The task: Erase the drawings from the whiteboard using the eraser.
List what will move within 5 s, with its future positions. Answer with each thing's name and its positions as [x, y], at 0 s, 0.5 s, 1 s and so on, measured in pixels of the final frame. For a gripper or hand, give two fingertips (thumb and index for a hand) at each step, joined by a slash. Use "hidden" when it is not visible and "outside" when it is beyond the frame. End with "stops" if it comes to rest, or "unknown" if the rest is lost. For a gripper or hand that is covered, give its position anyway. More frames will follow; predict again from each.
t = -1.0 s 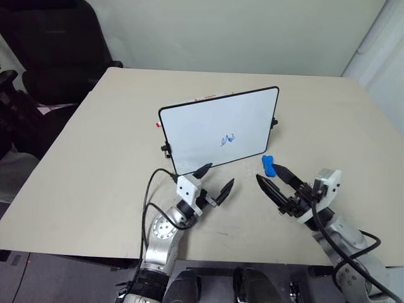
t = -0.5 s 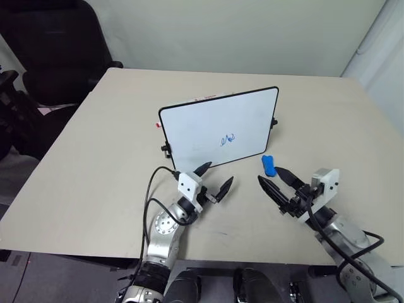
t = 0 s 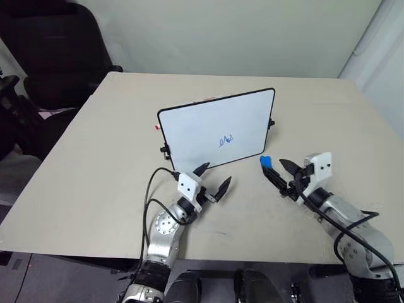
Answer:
blue eraser: [268, 166] [268, 166] [268, 167] [257, 162] [243, 154] [231, 147] [226, 144] [225, 148] [216, 147] [212, 149] [208, 151]
left gripper: [210, 162]/[231, 176] [209, 165]/[231, 179] [206, 166]/[229, 180] [202, 163]/[225, 176] [196, 157]/[221, 171] [190, 157]/[215, 169] [194, 161]/[218, 173] [191, 162]/[215, 174] [191, 162]/[215, 174] stops
right gripper: [261, 165]/[279, 159] [256, 165]/[275, 158] [262, 170]/[270, 165] [251, 165]/[259, 162] [237, 158]/[245, 155] [226, 152]/[234, 149] [222, 149]/[230, 145] [223, 153]/[230, 149] [213, 152]/[222, 147] [210, 154]/[217, 149] [206, 156]/[213, 151]
human hand: outside outside outside outside outside outside outside [2, 151]/[4, 153] [9, 144]/[13, 147] outside outside

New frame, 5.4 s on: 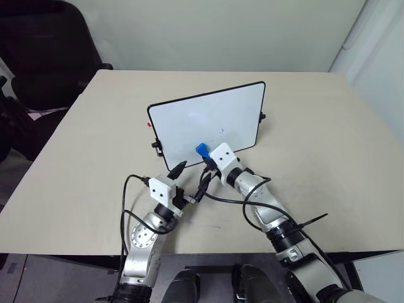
blue eraser: [205, 152] [202, 149] [198, 144] [194, 141] [232, 134] [260, 153] [273, 181] [273, 192] stops
right gripper: [203, 157]/[210, 152] [199, 154]/[207, 149] [195, 149]/[203, 145] [191, 146]/[199, 141] [228, 139]/[237, 136] [257, 158]/[266, 154] [269, 187]/[276, 181] [260, 180]/[277, 169] [248, 174]/[265, 161] [244, 174]/[261, 161] [246, 178]/[263, 163]
human hand: outside outside outside outside outside outside outside [2, 136]/[4, 140] [22, 113]/[26, 116] [33, 112]/[37, 116] [35, 117]/[39, 121]

